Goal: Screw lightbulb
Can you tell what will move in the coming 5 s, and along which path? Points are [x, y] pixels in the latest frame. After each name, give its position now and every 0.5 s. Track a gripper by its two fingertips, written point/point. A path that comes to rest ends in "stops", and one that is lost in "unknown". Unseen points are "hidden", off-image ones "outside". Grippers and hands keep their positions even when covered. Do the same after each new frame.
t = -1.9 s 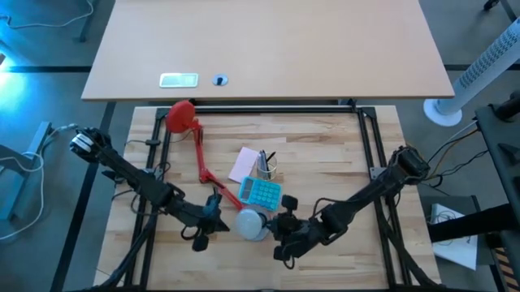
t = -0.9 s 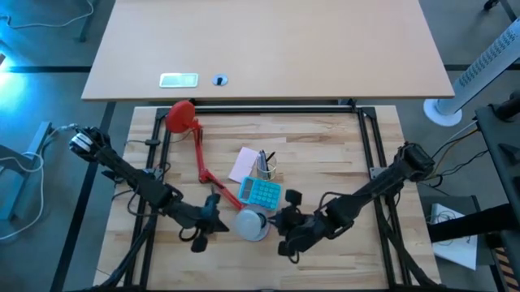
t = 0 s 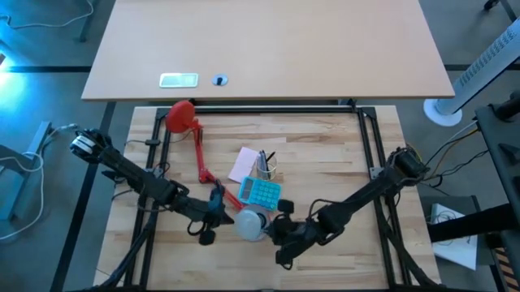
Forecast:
left gripper: [235, 221]/[234, 223] [233, 217]/[232, 219] [236, 217]/[235, 220] [234, 213]/[233, 216] [235, 210]/[234, 213] [240, 209]/[240, 212] [232, 223]/[232, 225] [230, 218]/[229, 220] [227, 218]/[226, 220] [224, 218]/[223, 220] [222, 218]/[221, 219]
right gripper: [262, 231]/[263, 229] [262, 230]/[262, 227] [257, 237]/[258, 234] [256, 240]/[257, 237] [255, 241]/[255, 239] [251, 241]/[252, 238] [258, 234]/[259, 231] [258, 237]/[259, 234] [256, 240]/[257, 238] [254, 244]/[255, 241] [253, 248]/[253, 246]

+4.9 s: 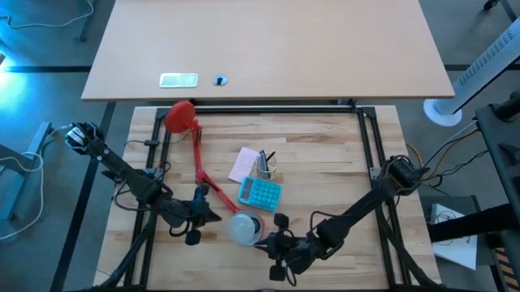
white light bulb: [243, 229] [243, 229] [243, 220] [248, 215] stops
left gripper: [222, 218]/[221, 220] [222, 216]/[221, 217] [217, 213]/[216, 215] [218, 211]/[217, 213] [226, 205]/[225, 207] [235, 200]/[234, 201] [243, 194]/[242, 195] [240, 200]/[239, 203] [238, 204]/[237, 207] stops
right gripper: [253, 247]/[253, 244] [252, 254]/[253, 251] [254, 237]/[255, 234] [269, 214]/[270, 212] [262, 221]/[262, 219] [254, 229]/[255, 226] [247, 236]/[248, 234] [249, 235]/[249, 232] stops

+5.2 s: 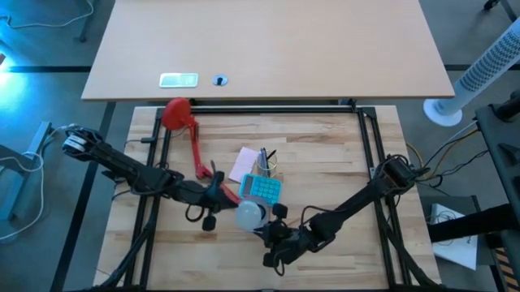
white light bulb: [249, 215] [250, 215] [251, 214] [250, 217] [247, 223] [245, 224] stops
left gripper: [239, 204]/[238, 207] [238, 207]/[237, 209] [242, 197]/[241, 200] [246, 200]/[246, 203] [243, 207]/[242, 208] [240, 206]/[239, 208] [240, 207]/[239, 210] [234, 215]/[233, 217] [236, 208]/[235, 210] [234, 213]/[234, 216] [228, 219]/[227, 221]

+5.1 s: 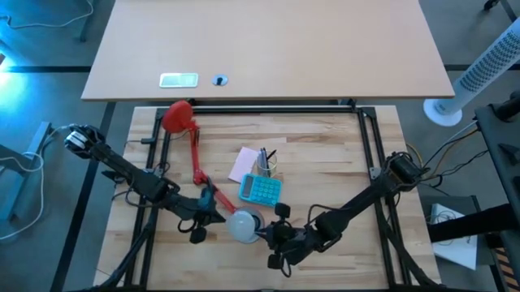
left gripper: [226, 220]/[225, 222] [230, 209]/[229, 212] [230, 217]/[229, 219] [227, 222]/[226, 224] [237, 210]/[236, 213] [233, 218]/[232, 220] [229, 220]/[228, 223] [225, 219]/[224, 221] [211, 235]/[210, 238] [223, 239]/[223, 242] [214, 250]/[213, 259]
right gripper: [253, 233]/[254, 230] [249, 243]/[249, 241] [250, 238]/[251, 236] [256, 231]/[257, 228] [248, 242]/[249, 239] [249, 237]/[250, 235] [250, 235]/[252, 233] [251, 237]/[252, 233] [247, 236]/[247, 225] stops

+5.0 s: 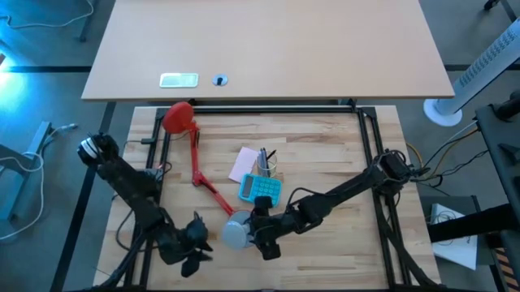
white light bulb: [237, 234] [237, 234] [237, 233] [236, 233] [235, 233] [233, 233] [232, 233] [230, 233] [231, 229] [241, 209] [280, 141]
left gripper: [214, 250]/[213, 259] [222, 233]/[226, 249] [225, 227]/[229, 244] [224, 224]/[228, 242] [223, 224]/[228, 243] [223, 225]/[227, 243] [223, 225]/[227, 243] [223, 226]/[227, 243] [221, 223]/[225, 239] [219, 219]/[221, 233] [218, 217]/[221, 229]
right gripper: [245, 235]/[245, 224] [245, 235]/[244, 225] [245, 235]/[244, 225] [244, 236]/[243, 226] [242, 237]/[242, 227] [241, 238]/[241, 227] [239, 238]/[239, 227] [238, 239]/[238, 228] [238, 235]/[238, 224] [246, 217]/[247, 206] [280, 149]/[284, 141]

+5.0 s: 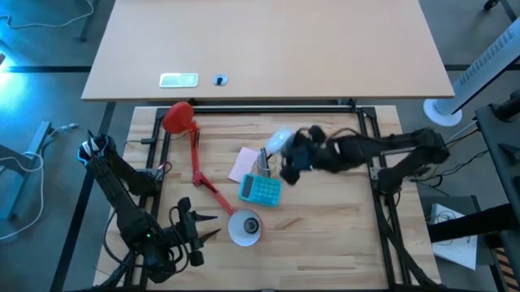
white light bulb: [280, 141] hidden hidden hidden hidden hidden [352, 126] stops
left gripper: [218, 217]/[221, 229] [218, 217]/[221, 229] [219, 215]/[223, 227] [219, 220]/[222, 232] [219, 225]/[221, 238] [219, 225]/[221, 238] [224, 223]/[225, 235] [249, 204]/[250, 216] [256, 171]/[257, 183] [257, 158]/[258, 170] [223, 143]/[224, 155]
right gripper: [280, 149]/[284, 141] [308, 125]/[314, 118] [332, 126]/[339, 120] [344, 129]/[353, 124] [344, 129]/[356, 124] [341, 128]/[357, 122] [321, 158]/[333, 149] [299, 186]/[306, 178] [300, 176]/[304, 170] [304, 159]/[307, 154] [321, 145]/[323, 140]

